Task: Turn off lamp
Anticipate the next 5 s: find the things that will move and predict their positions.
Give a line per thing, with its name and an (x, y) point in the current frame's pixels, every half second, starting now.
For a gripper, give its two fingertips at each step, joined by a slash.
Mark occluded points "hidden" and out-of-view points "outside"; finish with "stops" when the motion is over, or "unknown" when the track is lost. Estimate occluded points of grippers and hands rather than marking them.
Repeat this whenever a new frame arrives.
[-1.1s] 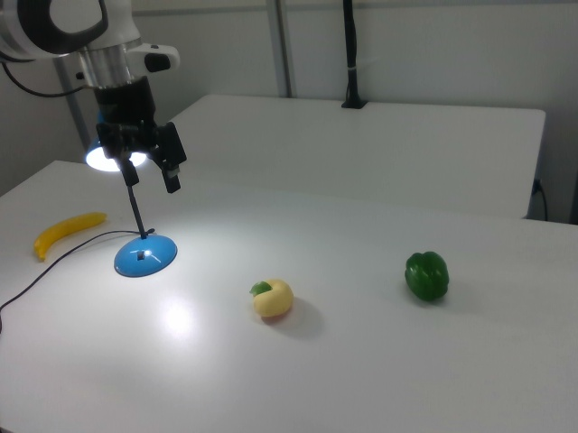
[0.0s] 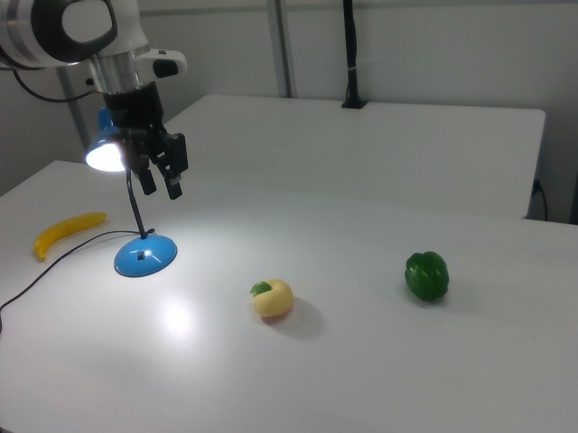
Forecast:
gripper: (178, 196)/(153, 192) (164, 196)/(164, 196) (159, 200)/(158, 200) (158, 218)/(158, 218) (160, 236)/(160, 236) (157, 239)/(156, 239) (150, 249)/(150, 249) (143, 255)/(143, 255) (143, 255)/(142, 255) (143, 257)/(142, 257) (141, 262)/(141, 262)

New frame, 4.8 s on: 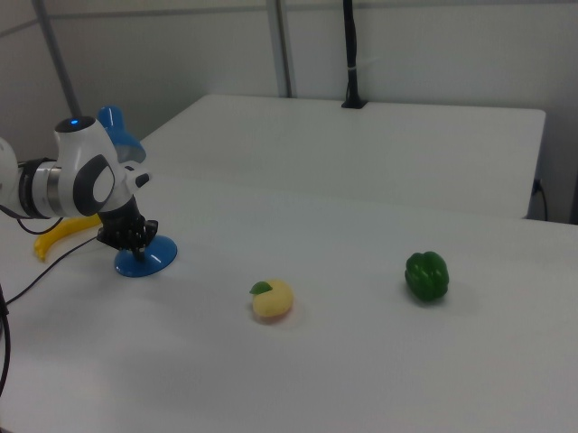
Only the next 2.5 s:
gripper: (142, 258)/(142, 258) (135, 280)/(135, 280) (147, 266)/(147, 266) (167, 228)/(167, 228) (162, 199)/(160, 199) (173, 192)/(146, 187)

